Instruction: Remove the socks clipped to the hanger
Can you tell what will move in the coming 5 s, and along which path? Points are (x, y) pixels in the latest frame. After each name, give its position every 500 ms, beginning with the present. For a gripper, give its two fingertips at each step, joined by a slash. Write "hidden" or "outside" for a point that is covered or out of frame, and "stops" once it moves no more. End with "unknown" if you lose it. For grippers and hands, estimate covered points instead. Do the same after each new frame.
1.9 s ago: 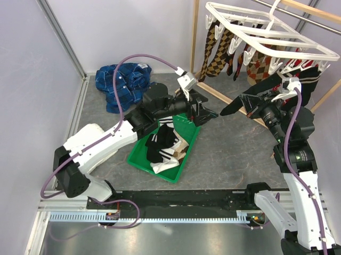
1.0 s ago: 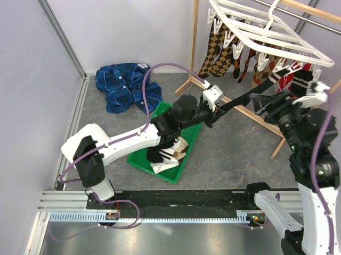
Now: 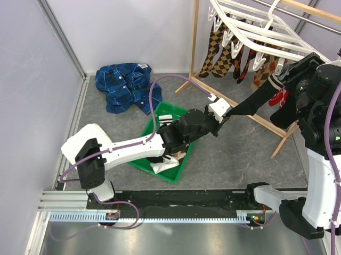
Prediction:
black sock with striped cuff: (257, 98) (257, 99) (256, 99) (227, 127) (225, 129) (198, 134) (168, 140) stops
black sock with striped cuff: (290, 105) (287, 106) (289, 106) (290, 104) (289, 105) (295, 99) (302, 91) (305, 90) (308, 89) (310, 90) (314, 87)
robot's left gripper: (229, 117)/(229, 117) (229, 117)/(229, 117) (229, 117)/(229, 117) (229, 119)/(229, 119) (213, 117)/(213, 117) (170, 118)/(170, 118) (163, 143)/(168, 144) (163, 133)/(174, 134) (162, 129)/(173, 133) (160, 128)/(173, 133) (160, 127)/(173, 133)
robot's right gripper: (288, 66)/(300, 75) (288, 66)/(299, 75) (289, 62)/(299, 70) (299, 64)/(299, 64) (290, 62)/(305, 73) (280, 86)/(302, 99) (266, 108)/(288, 117) (263, 107)/(285, 116) (264, 111)/(285, 120) (285, 103)/(305, 114) (299, 102)/(317, 114)

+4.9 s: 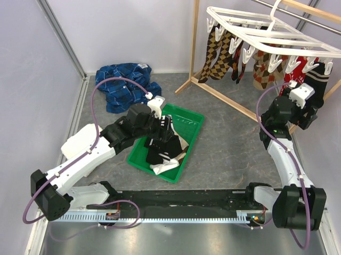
black sock with striped cuff: (314, 88) (312, 86) (300, 84) (293, 88) (285, 90) (285, 90) (276, 89) (261, 89) (242, 92) (237, 90) (235, 89)
white clip hanger: (272, 35) (272, 35) (273, 35) (272, 35) (272, 35) (272, 35) (271, 35) (268, 34) (264, 33) stops
robot's left gripper: (160, 127)/(173, 133) (160, 124)/(173, 129) (169, 123)/(181, 128) (200, 120)/(211, 130) (230, 106)/(240, 121) (251, 108)/(256, 116) (243, 106)/(243, 106) (230, 97)/(230, 97) (215, 96)/(215, 96) (211, 95)/(211, 95) (207, 93)/(207, 93)
robot's right gripper: (299, 103)/(317, 116) (303, 103)/(303, 103) (291, 100)/(291, 100) (276, 98)/(276, 98) (267, 101)/(267, 101) (263, 103)/(263, 103) (264, 102)/(268, 106) (289, 77)/(304, 84) (281, 71)/(300, 77) (270, 84)/(290, 89) (257, 89)/(277, 95)

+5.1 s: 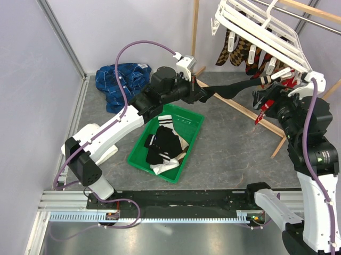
black sock with striped cuff: (234, 89) (234, 90) (233, 92) (231, 93) (230, 93) (229, 95) (212, 108) (194, 122) (184, 136) (175, 121) (175, 124)
white clip hanger: (263, 33) (263, 34) (261, 35) (260, 35) (260, 35) (260, 34) (261, 34) (263, 33) (275, 35) stops
robot's left gripper: (206, 93)/(206, 93) (205, 94)/(205, 94) (204, 96)/(204, 96) (203, 97)/(203, 97) (203, 97)/(203, 97) (204, 99)/(204, 99) (203, 100)/(203, 100) (187, 107)/(187, 107) (170, 123)/(170, 123) (166, 105)/(166, 105) (173, 122)/(173, 122)
robot's right gripper: (255, 91)/(274, 97) (243, 103)/(261, 107) (258, 90)/(271, 96) (259, 82)/(270, 86) (270, 72)/(283, 77) (275, 69)/(284, 74) (281, 69)/(281, 69) (281, 67)/(286, 70) (275, 70)/(290, 77) (269, 80)/(285, 86) (258, 89)/(272, 93)

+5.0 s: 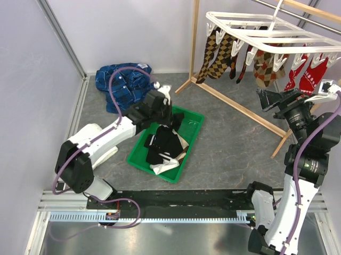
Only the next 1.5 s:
black sock with striped cuff: (175, 124) (176, 131) stops
robot's left gripper: (173, 119)/(173, 119) (158, 136)/(173, 137) (156, 118)/(169, 127) (146, 120)/(157, 135)
robot's right gripper: (259, 89)/(274, 93) (247, 98)/(262, 100) (231, 117)/(244, 116) (233, 120)/(247, 121)

